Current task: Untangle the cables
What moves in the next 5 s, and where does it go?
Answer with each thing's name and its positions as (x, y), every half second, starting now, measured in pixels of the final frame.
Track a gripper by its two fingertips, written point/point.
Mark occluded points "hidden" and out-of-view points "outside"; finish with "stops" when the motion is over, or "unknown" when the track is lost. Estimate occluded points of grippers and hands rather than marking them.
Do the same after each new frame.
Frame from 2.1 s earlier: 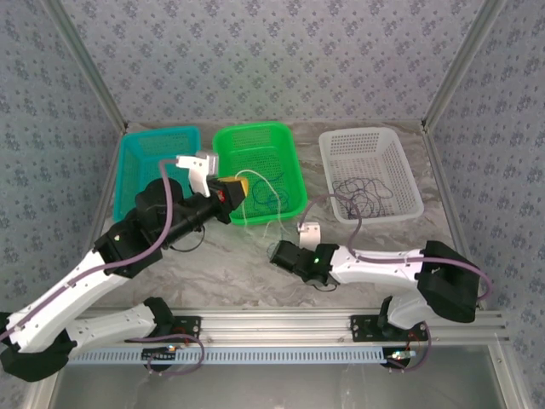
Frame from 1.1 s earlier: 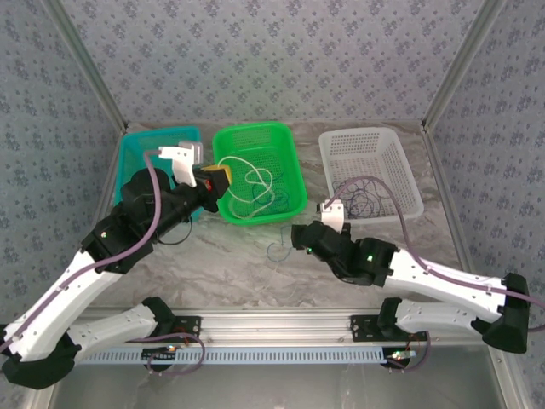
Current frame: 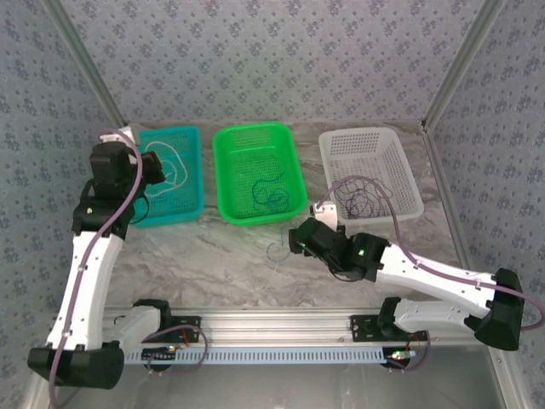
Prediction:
long white cable: (166, 169) (170, 196) stops
blue cable: (284, 244) (284, 244) (284, 244) (285, 246) (292, 248) (289, 239) (285, 231) (282, 227) (281, 231) (280, 235) (277, 254)
robot's left gripper: (152, 157)/(153, 156) (152, 177)/(155, 176) (152, 197)/(169, 185) (159, 208)/(180, 197) (163, 211)/(184, 200) (166, 215)/(188, 203) (211, 206)/(228, 200) (255, 210)/(266, 205) (265, 208)/(270, 205) (253, 197)/(253, 197) (238, 210)/(238, 210)
robot's right gripper: (297, 232)/(326, 230) (303, 248)/(328, 251) (294, 252)/(316, 255) (289, 250)/(308, 253) (307, 249)/(308, 249) (308, 231)/(309, 231) (290, 217)/(291, 217) (279, 210)/(280, 209) (277, 207)/(278, 206) (286, 215)/(287, 215) (287, 237)/(288, 236)

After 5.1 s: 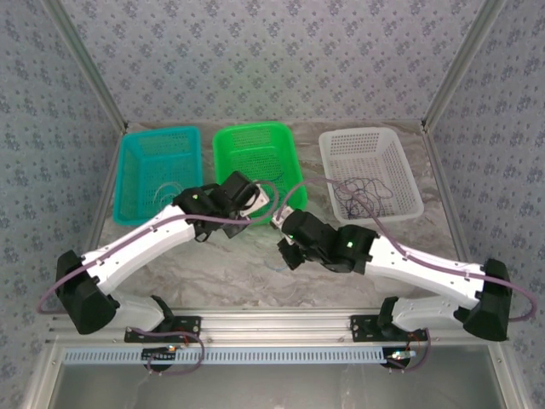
blue cable: (277, 259) (275, 270) (278, 260) (275, 199) (272, 198) stops
long white cable: (274, 278) (274, 278) (274, 278) (274, 278) (274, 278) (274, 278) (274, 278) (274, 278) (275, 277) (280, 265) (282, 230)
short white cable: (267, 285) (267, 285) (267, 285) (267, 285) (267, 285) (267, 285) (267, 285) (267, 285) (268, 283) (271, 268) (271, 224)
robot's left gripper: (237, 212)/(237, 212) (226, 200)/(226, 201) (221, 184)/(232, 200) (195, 172)/(229, 190) (187, 196)/(221, 208) (207, 222)/(237, 233) (243, 271)/(259, 286) (256, 283)/(271, 298) (261, 292)/(270, 300) (265, 261)/(265, 261) (273, 232)/(273, 232)
robot's right gripper: (283, 243)/(283, 242) (279, 257)/(279, 256) (282, 248)/(282, 248) (282, 177)/(283, 177) (274, 171)/(276, 171) (268, 177)/(291, 174) (304, 222)/(327, 224) (311, 221)/(334, 225) (317, 220)/(341, 225) (323, 224)/(346, 230) (310, 229)/(334, 232)

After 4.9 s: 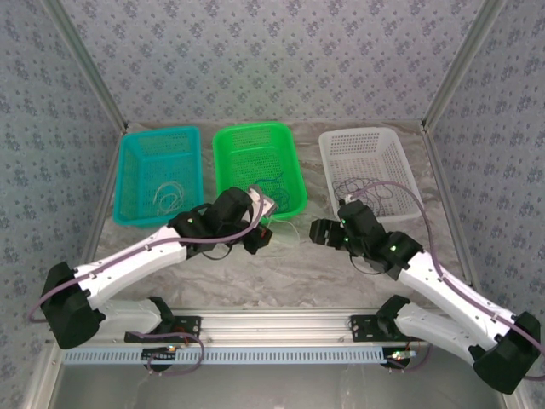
long white cable: (282, 233) (284, 221) (281, 218) (277, 210) (283, 226) (291, 242) (291, 242) (291, 242) (286, 232) (300, 225) (302, 224)
short white cable: (271, 228) (272, 212) (268, 201) (259, 192) (246, 199) (269, 245) stops
robot's left gripper: (271, 235)/(271, 235) (278, 226)/(278, 226) (275, 215)/(275, 215) (273, 205)/(273, 205) (239, 180)/(240, 181) (205, 161)/(208, 164) (220, 185)/(233, 193) (216, 204)/(233, 212) (222, 210)/(240, 217) (245, 232)/(261, 235) (261, 234)/(276, 235)
robot's right gripper: (314, 228)/(337, 232) (292, 236)/(317, 235) (290, 231)/(316, 230) (288, 226)/(309, 227) (298, 233)/(317, 234) (309, 242)/(327, 244) (305, 241)/(325, 242) (300, 241)/(310, 240) (312, 233)/(313, 233) (326, 217)/(327, 217) (328, 210)/(329, 210)

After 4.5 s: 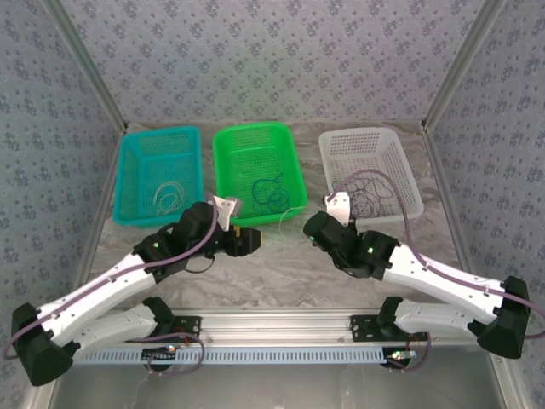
long white cable: (300, 225) (302, 224) (305, 222) (305, 220) (305, 221) (302, 222) (296, 223) (290, 224) (272, 219) (212, 191) (172, 176)
robot's left gripper: (246, 233)/(261, 235) (261, 234)/(276, 235) (273, 237)/(289, 239) (280, 222)/(298, 226) (298, 218)/(300, 219) (296, 210)/(297, 210) (300, 208)/(300, 208) (291, 204)/(291, 204) (278, 194)/(278, 194) (196, 146)/(197, 146) (145, 149)/(146, 148)
robot's right gripper: (326, 217)/(327, 217) (328, 210)/(329, 210) (327, 209)/(328, 209) (326, 209)/(326, 209) (327, 212)/(328, 212) (328, 220)/(338, 220) (304, 223)/(328, 224) (295, 235)/(317, 234) (300, 248)/(301, 248) (300, 249)/(301, 249) (299, 252)/(301, 252)

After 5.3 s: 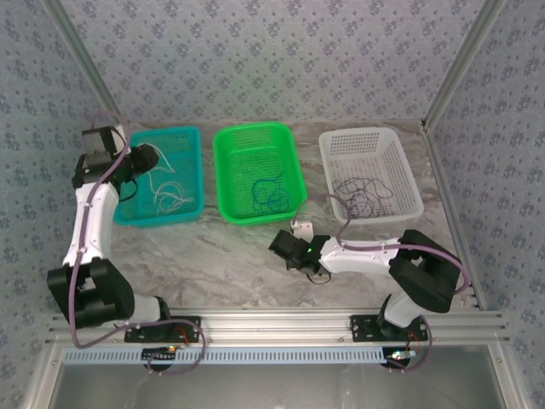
short white cable: (269, 245) (269, 245) (273, 242) (278, 236) (273, 226) (268, 215) (266, 214) (265, 218) (262, 239) (264, 247) (268, 252)
robot's left gripper: (143, 161)/(153, 155) (146, 192)/(169, 174) (163, 197)/(188, 183) (172, 211)/(196, 200) (195, 219)/(217, 214) (236, 228)/(253, 235) (251, 223)/(262, 229) (254, 222)/(254, 222) (257, 241)/(257, 241) (254, 253)/(254, 253) (254, 256)/(254, 256)
robot's right gripper: (300, 253)/(302, 253) (299, 247)/(300, 247) (299, 244)/(300, 244) (290, 236)/(291, 235) (271, 220)/(272, 219) (269, 214)/(270, 214) (266, 217)/(267, 217) (289, 229)/(290, 229) (310, 244)/(312, 244) (304, 244)/(330, 244) (319, 252)/(340, 260)

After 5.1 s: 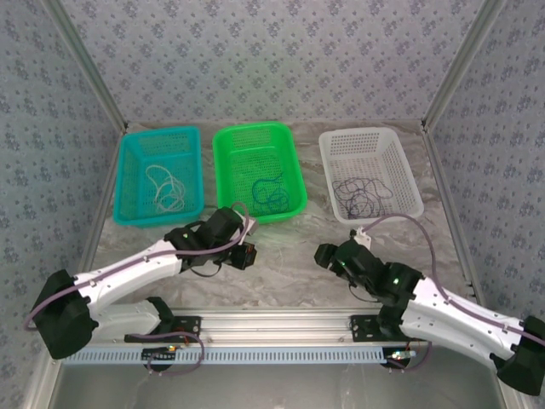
short white cable: (268, 253) (260, 252) (253, 251) (253, 252) (254, 254) (256, 255) (259, 256) (263, 253) (267, 253) (273, 253) (266, 236)
robot's left gripper: (254, 256)/(254, 256) (249, 253)/(249, 253) (244, 256)/(244, 256) (242, 255)/(242, 255) (244, 248)/(244, 248) (250, 253)/(250, 253) (253, 257)/(253, 257) (258, 254)/(258, 254) (262, 259)/(262, 259) (224, 236)/(240, 240) (238, 235)/(247, 229)
robot's right gripper: (320, 252)/(340, 261) (290, 256)/(304, 256) (284, 268)/(295, 266) (293, 267)/(295, 266) (280, 254)/(302, 251) (265, 240)/(288, 227) (260, 248)/(276, 233) (265, 254)/(281, 238) (266, 246)/(269, 242) (274, 238)/(275, 237) (280, 219)/(281, 219)

